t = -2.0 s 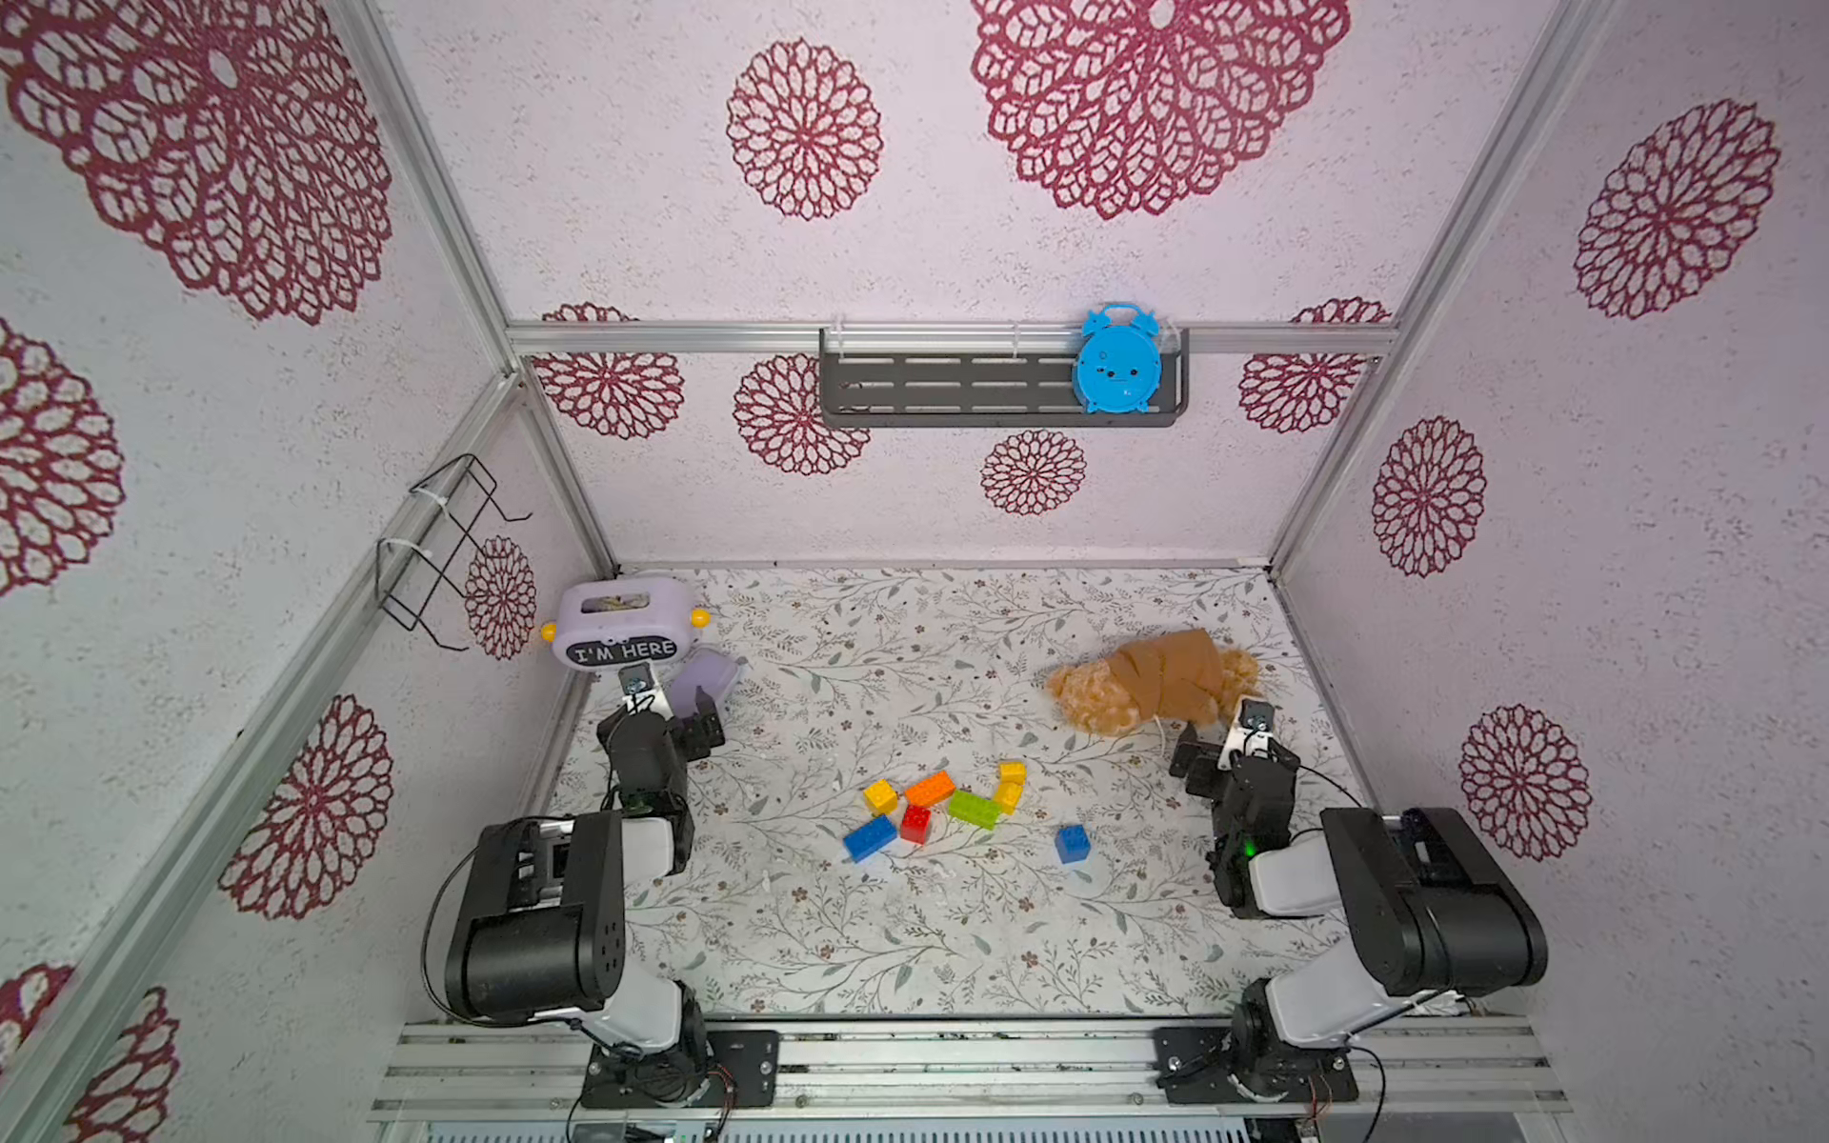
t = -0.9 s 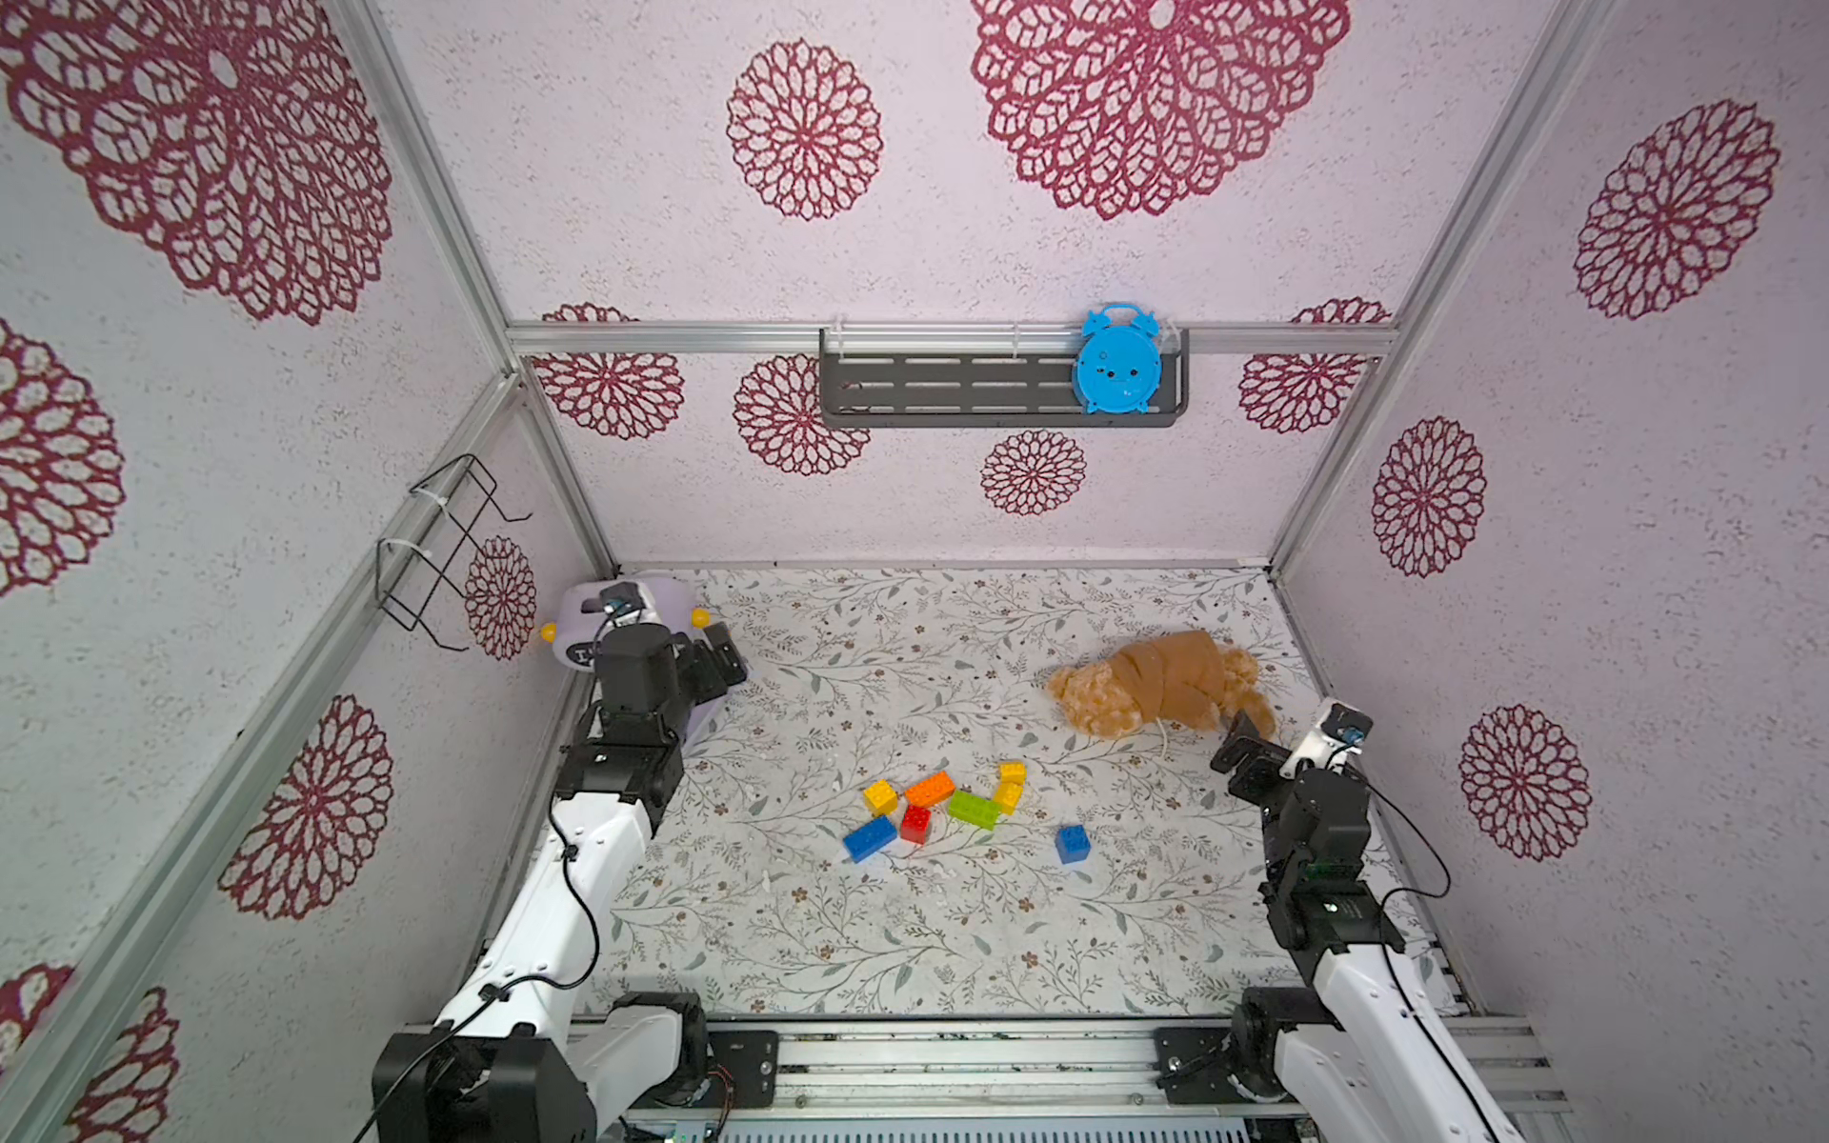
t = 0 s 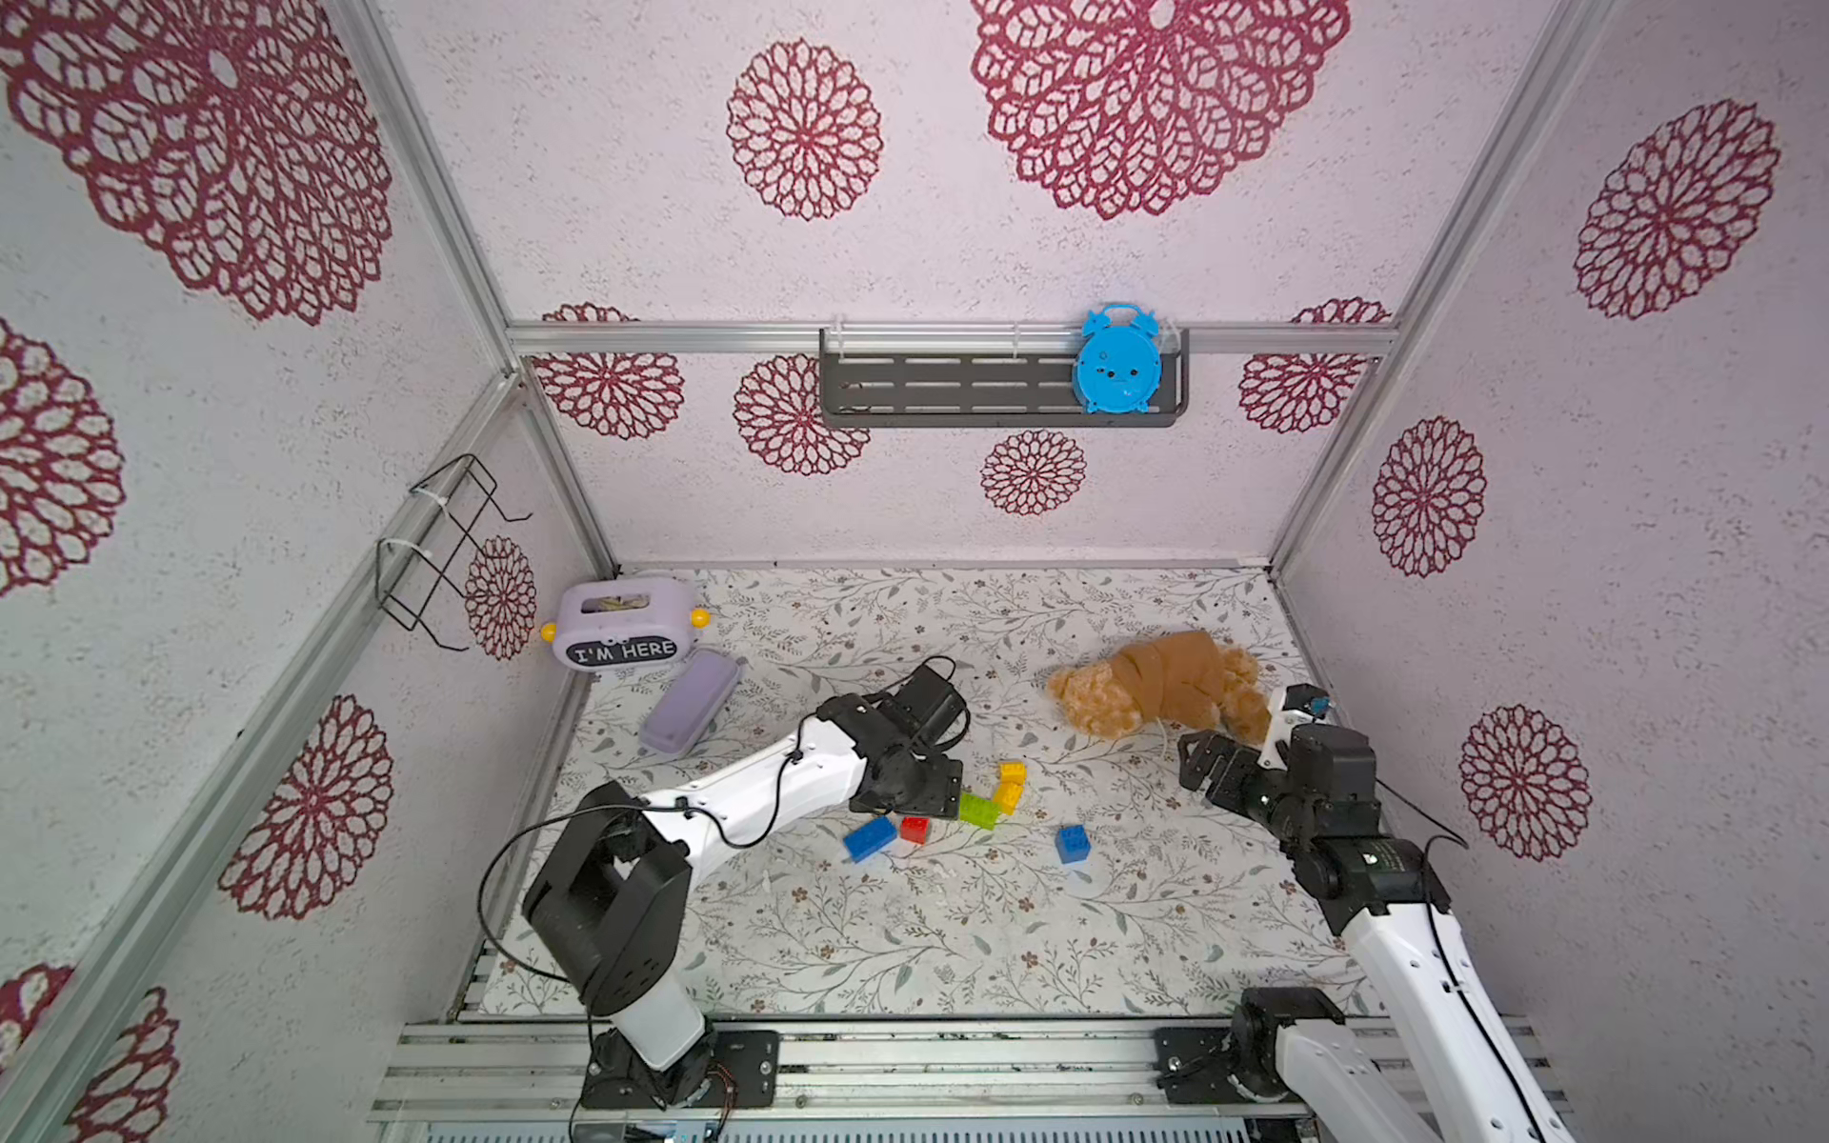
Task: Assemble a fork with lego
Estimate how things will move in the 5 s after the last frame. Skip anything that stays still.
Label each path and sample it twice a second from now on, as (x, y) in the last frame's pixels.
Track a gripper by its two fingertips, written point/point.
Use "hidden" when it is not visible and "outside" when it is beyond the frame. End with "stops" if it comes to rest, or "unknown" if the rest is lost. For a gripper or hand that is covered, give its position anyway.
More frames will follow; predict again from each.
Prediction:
red brick: (914, 823) (914, 823) (917, 826) (942, 814) (955, 805) stops
robot's left gripper: (886, 797)/(950, 802) (900, 813)/(947, 820) (908, 819)/(938, 824) (937, 806)/(961, 814) (943, 798)/(977, 813) (903, 740)/(971, 768) (818, 727)/(898, 744) (753, 759)/(837, 770) (713, 783)/(797, 788) (730, 786)/(812, 795) (733, 786)/(815, 795)
robot's right gripper: (1182, 741)/(1251, 769) (1182, 743)/(1252, 771) (1182, 744)/(1253, 773) (1168, 780)/(1239, 805) (1109, 818)/(1168, 827) (1061, 838)/(1114, 833) (1060, 843)/(1084, 838) (1019, 758)/(1038, 743) (963, 793)/(975, 773) stops

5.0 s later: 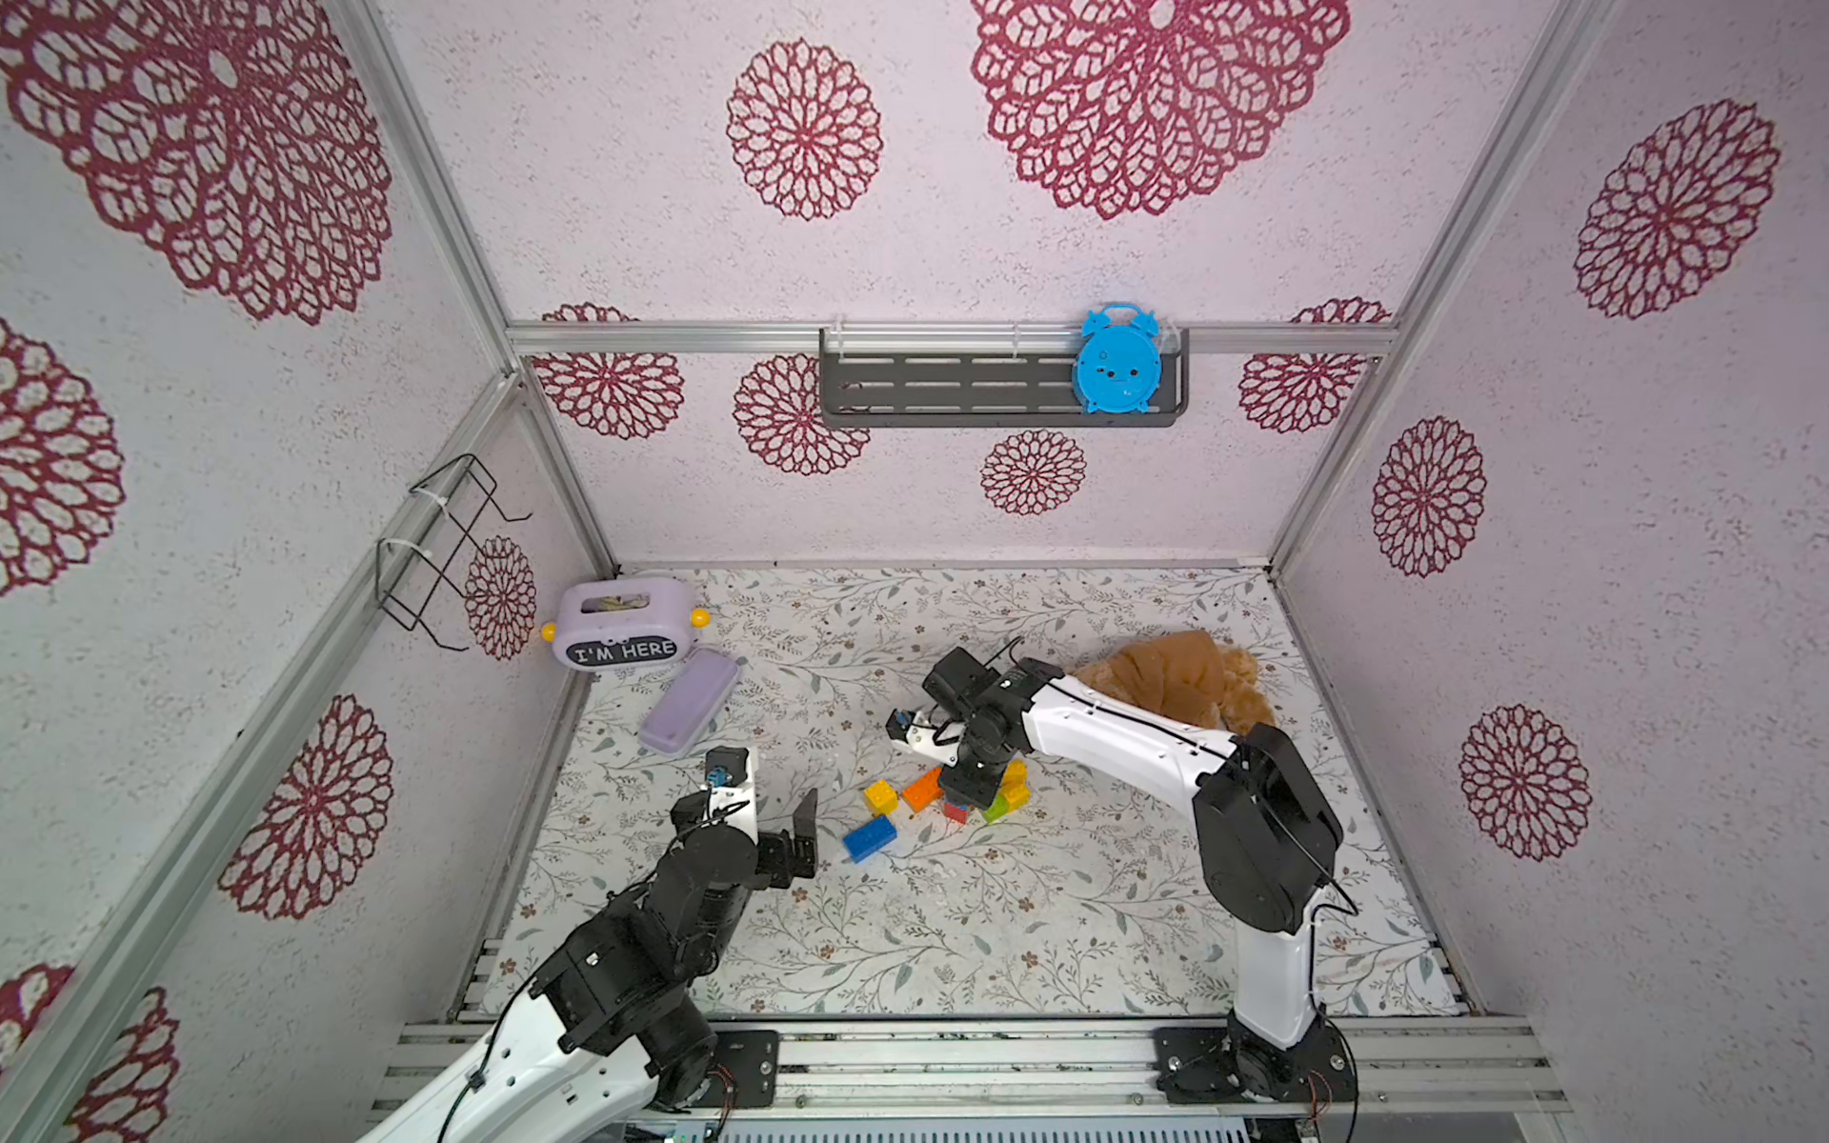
red brick: (957, 806) (957, 806) (962, 791) (978, 712) stops
robot's left gripper: (733, 786)/(815, 795) (734, 784)/(817, 794) (738, 780)/(820, 791) (747, 781)/(827, 786) (759, 784)/(838, 789) (760, 780)/(839, 786) (769, 778)/(847, 783) (804, 772)/(878, 779) stops
robot's right gripper: (956, 799)/(965, 778) (958, 810)/(966, 789) (961, 790)/(972, 770) (980, 687)/(997, 673) (977, 705)/(994, 693) (976, 721)/(1002, 702) (990, 706)/(1033, 681) (1023, 796)/(1063, 782) (1004, 796)/(1036, 784) (1014, 795)/(1041, 784) (1021, 793)/(1052, 784)

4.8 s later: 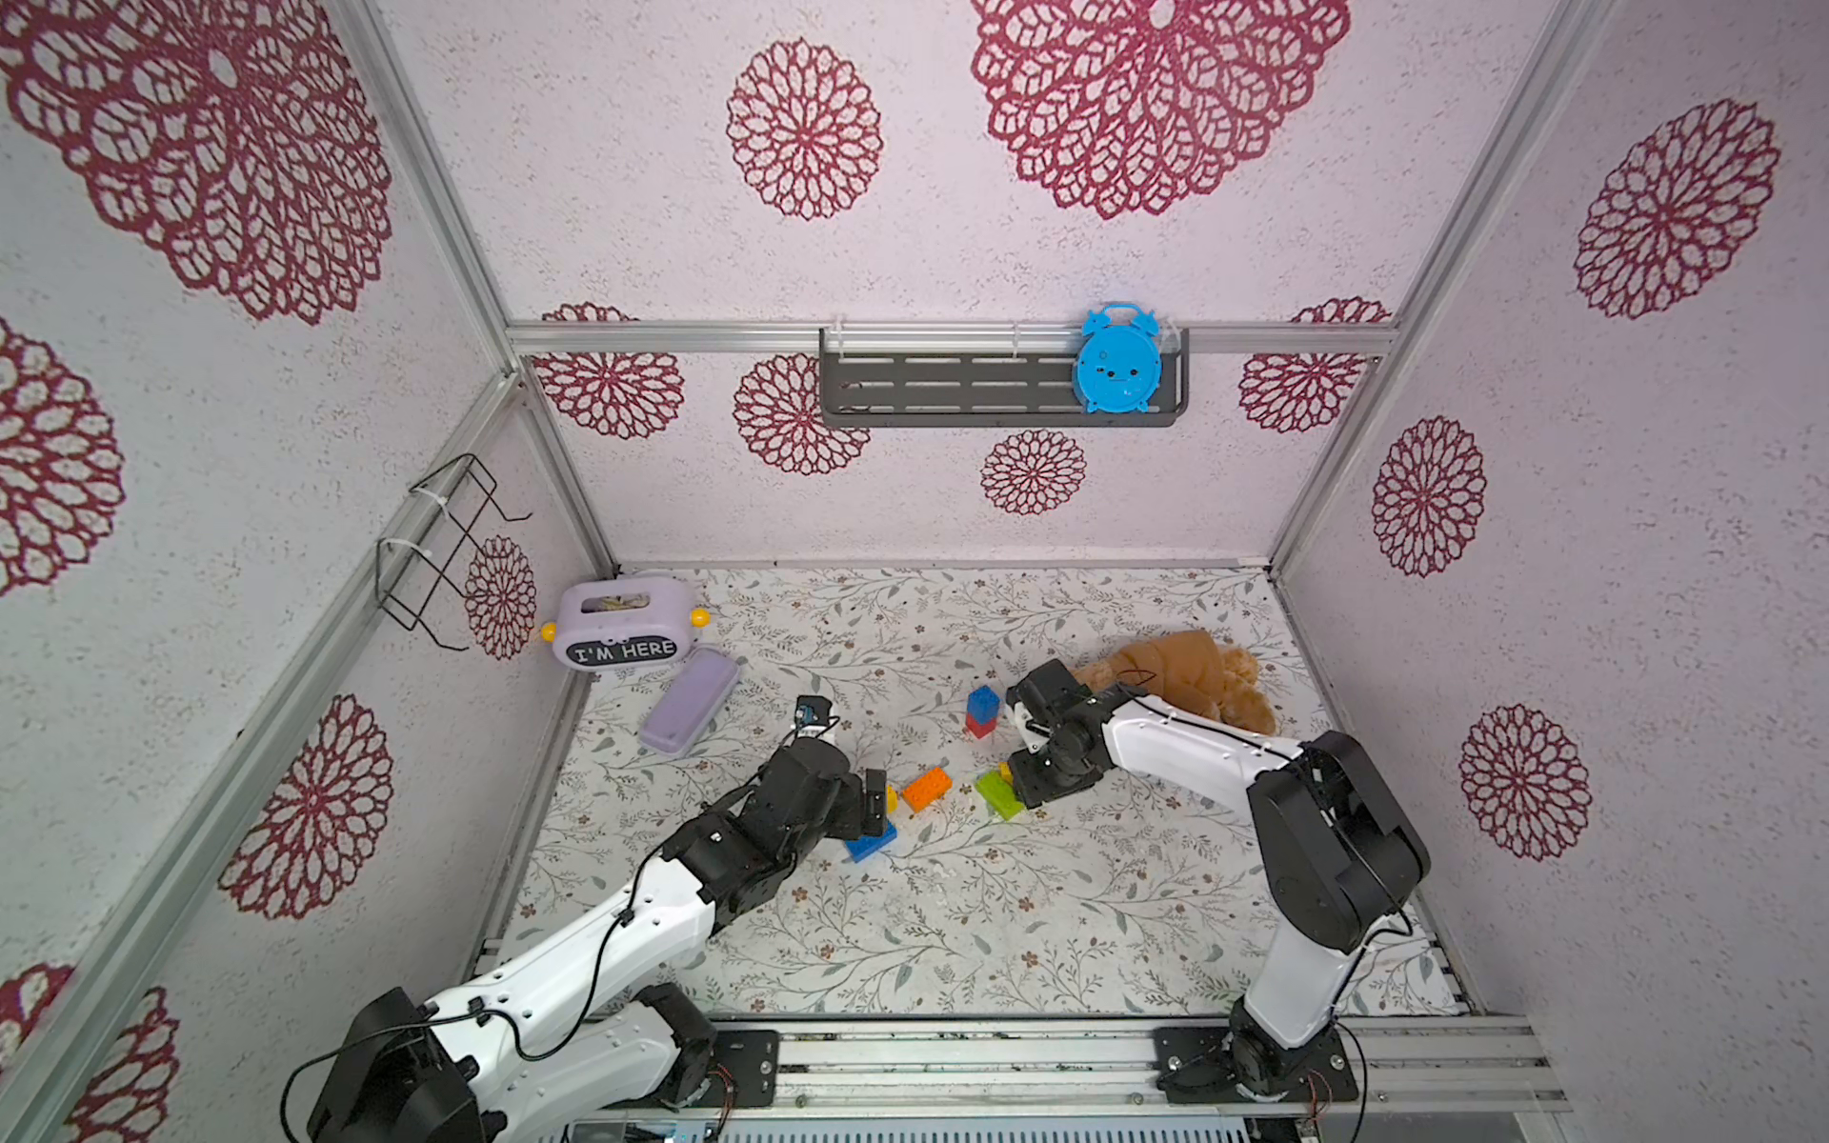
robot's right gripper: (1017, 794)/(1049, 783) (1022, 795)/(1052, 784) (1026, 797)/(1050, 784) (1016, 762)/(1036, 751) (975, 781)/(993, 767) (984, 784)/(1003, 770) (986, 783)/(1004, 770) (995, 786)/(1013, 773) (998, 788)/(1016, 775) stops

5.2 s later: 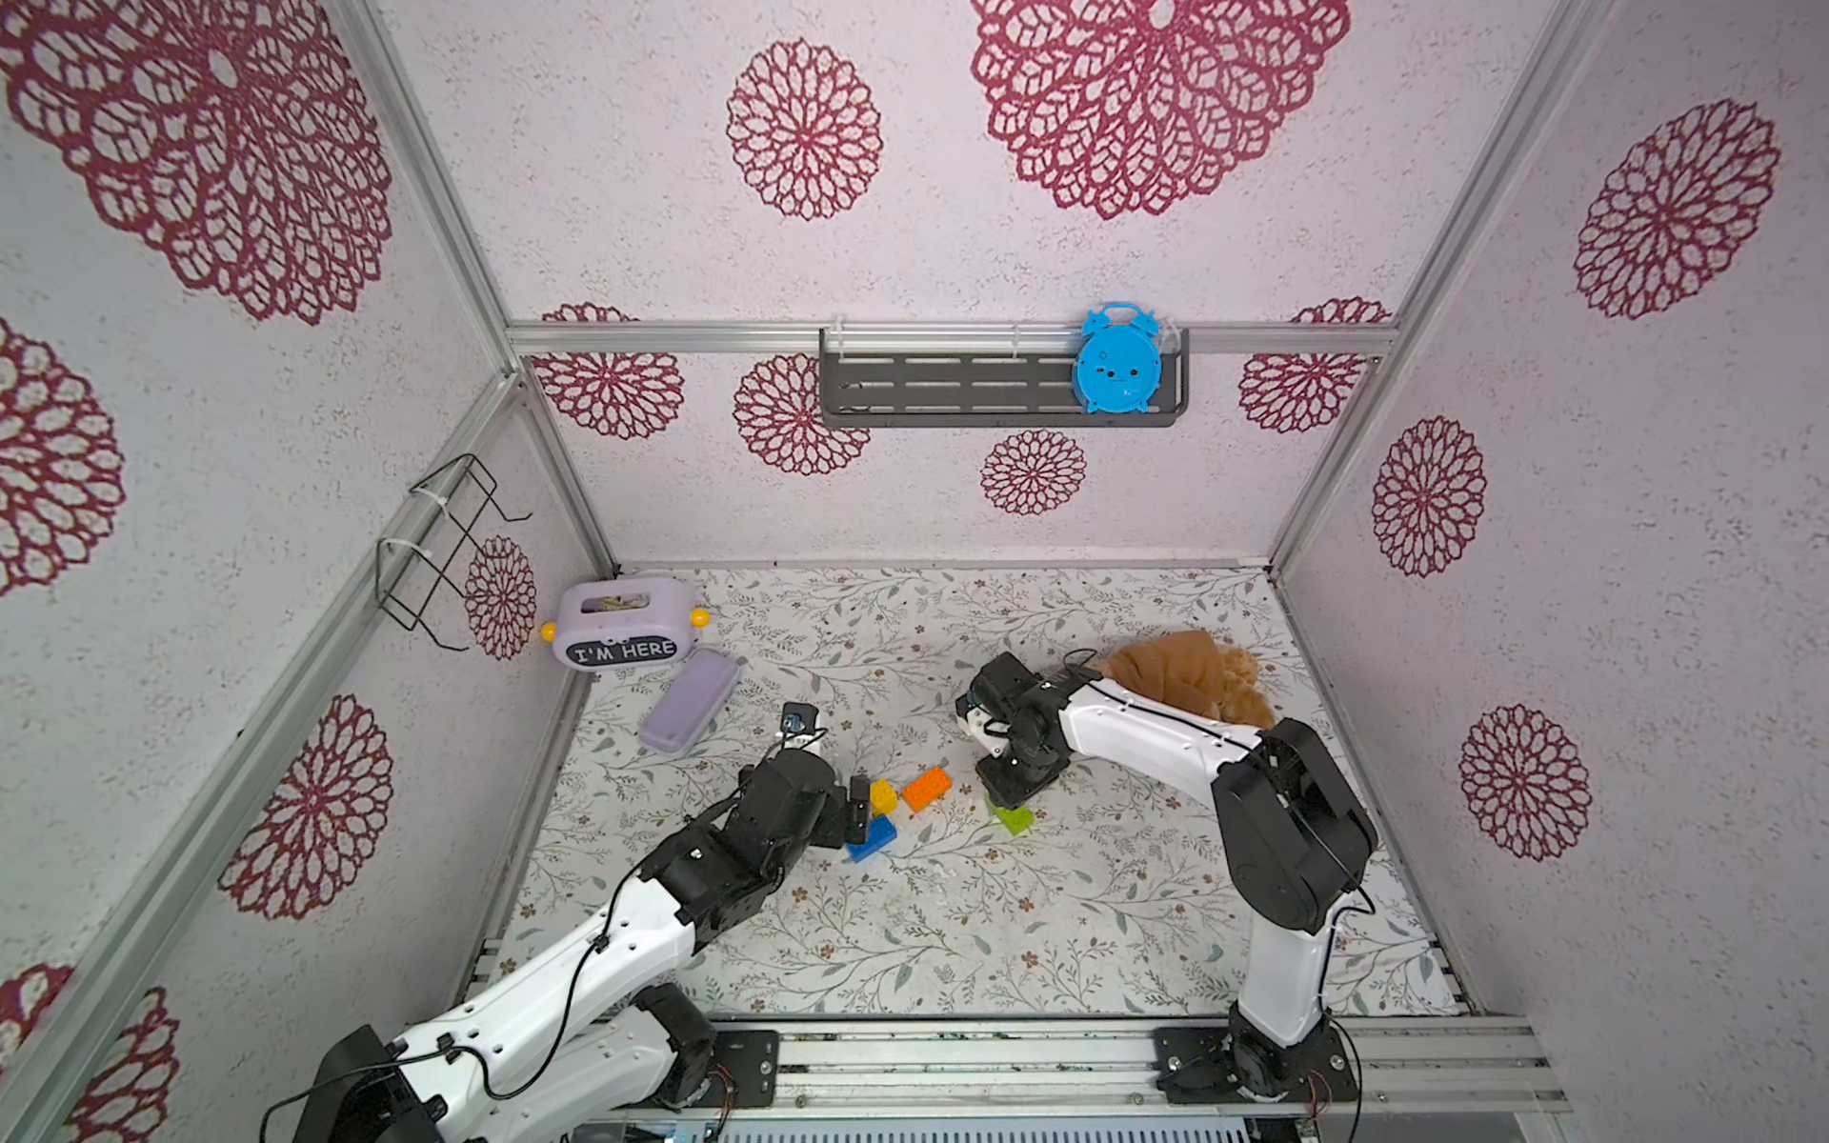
robot's left gripper: (786, 772)/(863, 781) (786, 772)/(862, 781) (786, 772)/(862, 781) (784, 771)/(861, 780) (781, 767)/(858, 775) (781, 768)/(858, 775) (785, 776)/(861, 782) (853, 736)/(918, 766) (895, 760)/(939, 794) (912, 777)/(935, 797) (922, 775)/(938, 793)
robot's right gripper: (997, 800)/(1016, 787) (997, 804)/(1016, 791) (998, 807)/(1016, 793) (997, 807)/(1014, 792) (985, 789)/(1003, 776) (988, 795)/(1005, 781) (984, 793)/(1012, 772) (1056, 743)/(1105, 724) (1105, 750)/(1174, 742) stops

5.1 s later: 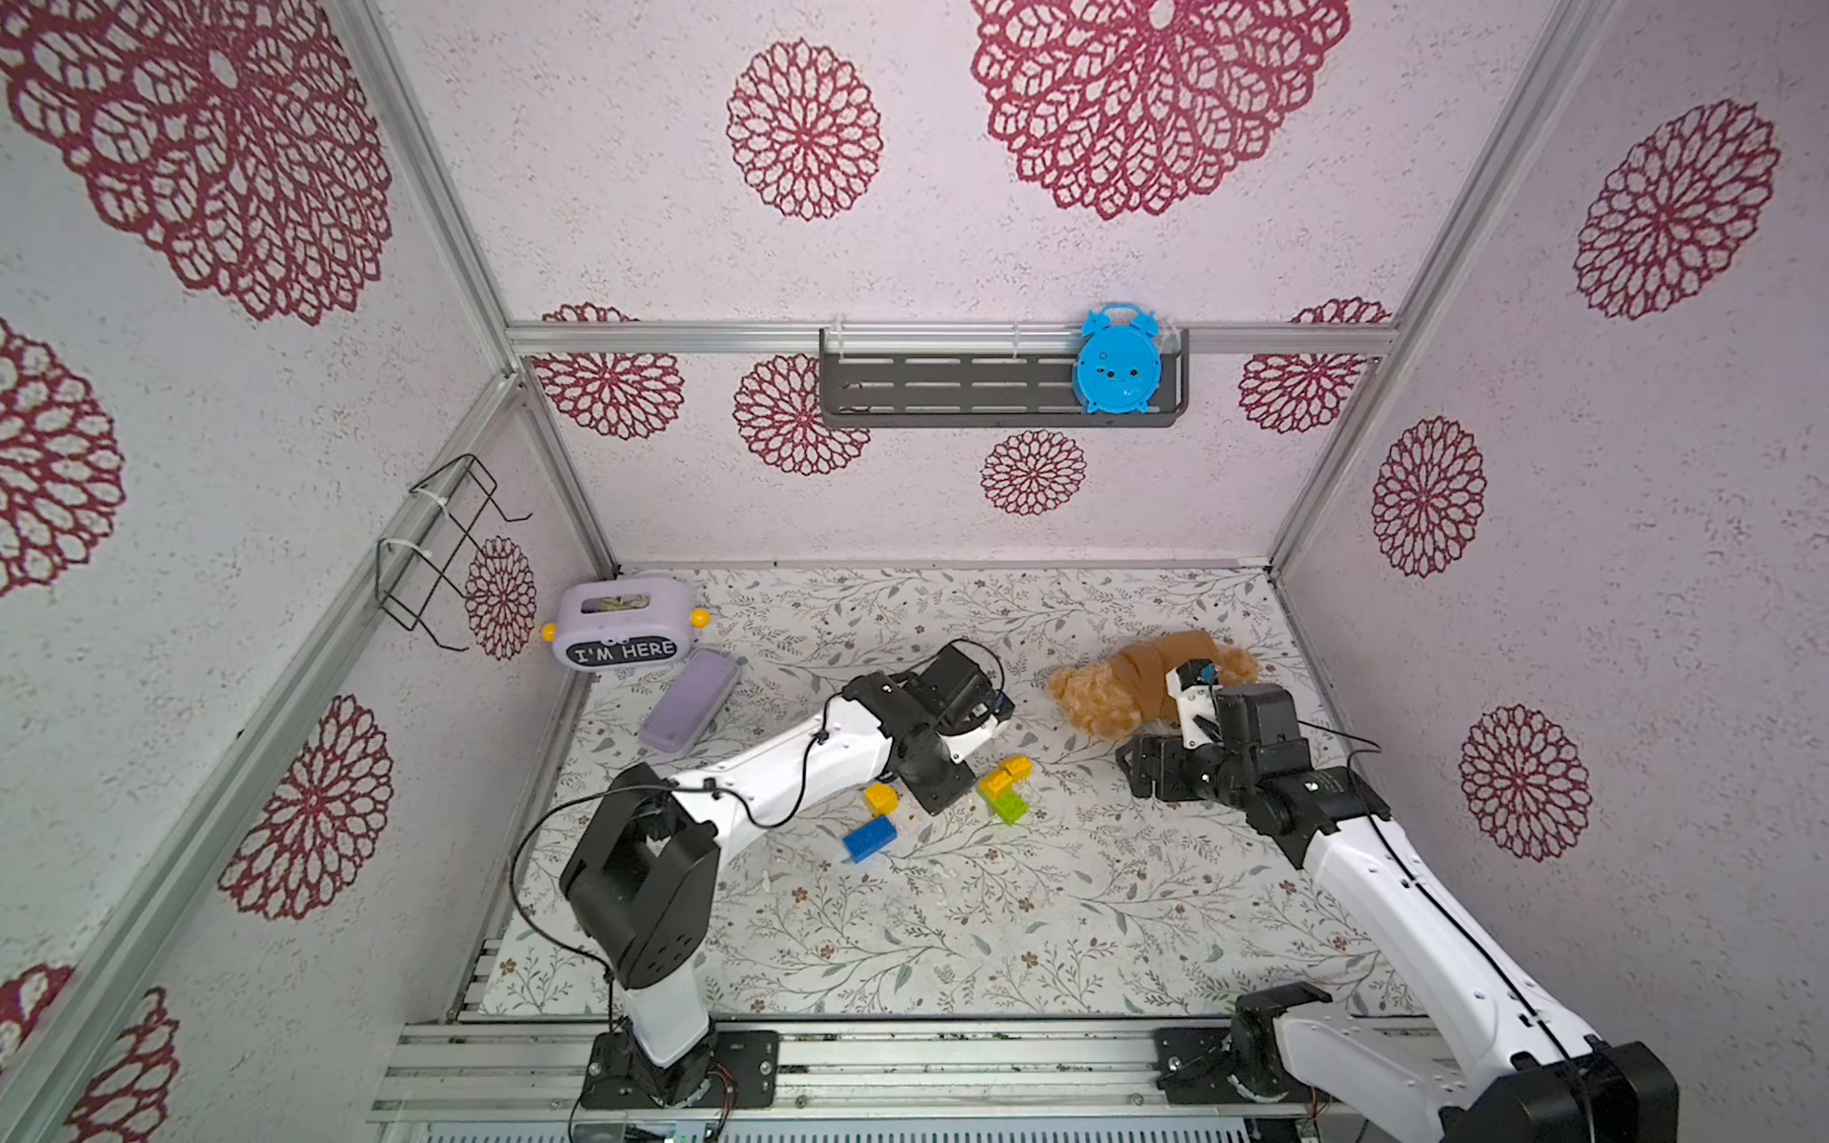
long green brick: (1003, 800) hidden hidden hidden (1003, 800) (1003, 800) (1003, 800) (1003, 800) (977, 817) (968, 837) (967, 840)
small yellow brick: (992, 783) hidden hidden hidden hidden (992, 783) (992, 783) (992, 783) (961, 805) (951, 828) (947, 834)
robot's left gripper: (938, 774)/(953, 794) (985, 854)/(996, 878) (971, 846)/(988, 887) (944, 830)/(964, 872) (921, 798)/(956, 846) (817, 739)/(890, 775) (802, 745)/(877, 775) (797, 752)/(872, 782) (762, 753)/(842, 779) stops
robot's right gripper: (1119, 755)/(1181, 752) (1126, 755)/(1188, 755) (1126, 759)/(1188, 759) (1124, 767)/(1178, 767) (1060, 794)/(1104, 782) (1007, 819)/(1047, 794) (998, 815)/(1025, 795) (1002, 811)/(1019, 796) (976, 831)/(985, 809) (970, 856)/(975, 833) (968, 856)/(972, 832)

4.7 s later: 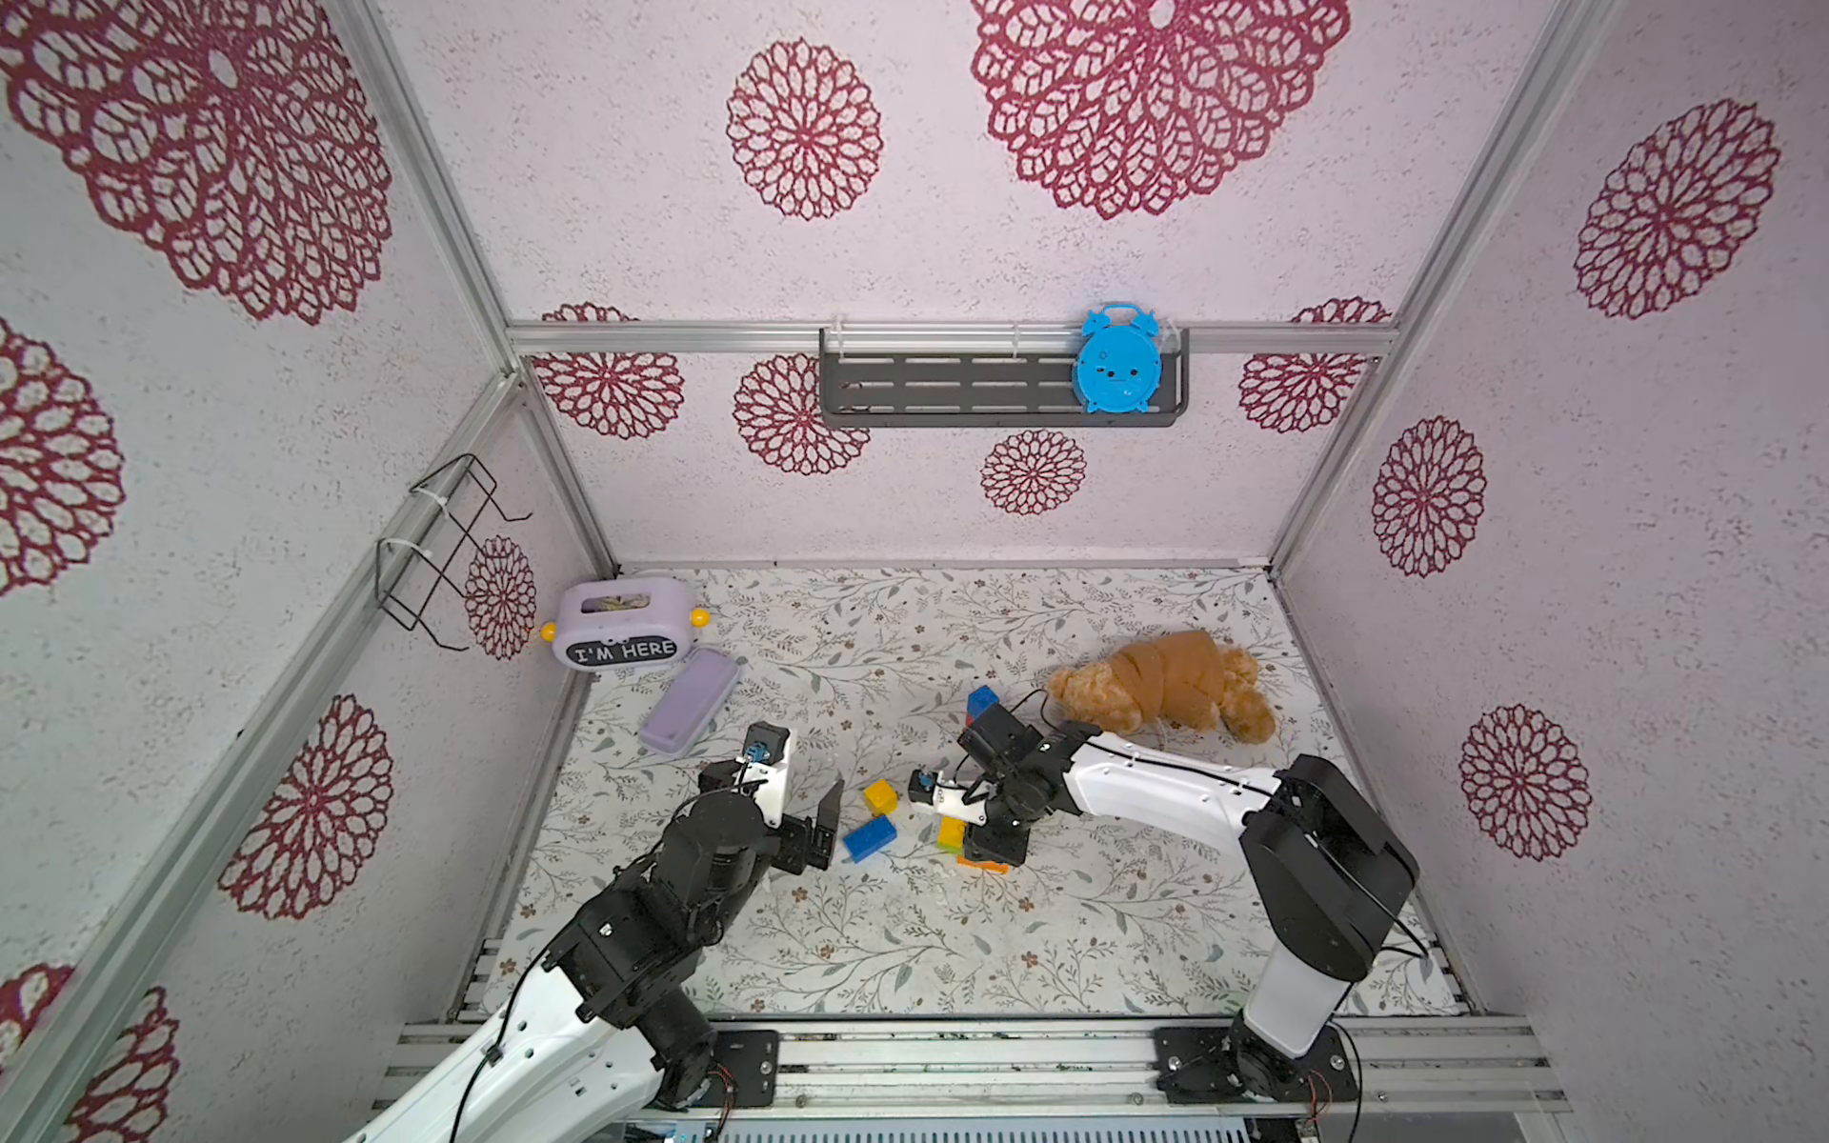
long green brick: (969, 840) (967, 837) (972, 824) (978, 811) (966, 784) hidden hidden (960, 766) (960, 766) hidden hidden
long orange brick: (986, 854) (984, 852) (991, 840) (998, 828) (985, 802) (974, 787) hidden (977, 786) (977, 786) hidden hidden
small yellow brick: (952, 832) (947, 831) (955, 816) (963, 801) (952, 770) (943, 753) (945, 753) (946, 753) (946, 752) hidden hidden
long blue brick: (869, 837) (869, 837) (869, 837) (869, 837) (869, 837) (869, 837) (869, 837) (869, 837) (869, 837) (889, 839) (922, 841)
robot's left gripper: (761, 760)/(840, 786) (762, 760)/(841, 786) (763, 760)/(842, 787) (764, 760)/(843, 787) (756, 759)/(836, 780) (758, 760)/(837, 779) (759, 761)/(838, 779) (773, 772)/(852, 786) (828, 816)/(893, 838) (856, 833)/(902, 857) (878, 847)/(899, 860)
robot's right gripper: (971, 857)/(976, 833) (965, 858)/(968, 834) (965, 865)/(969, 841) (969, 848)/(974, 825) (956, 771)/(968, 752) (955, 777)/(968, 759) (954, 777)/(967, 759) (975, 769)/(1005, 738) (1065, 752)/(1118, 736) (1082, 752)/(1137, 740) (1085, 752)/(1139, 740)

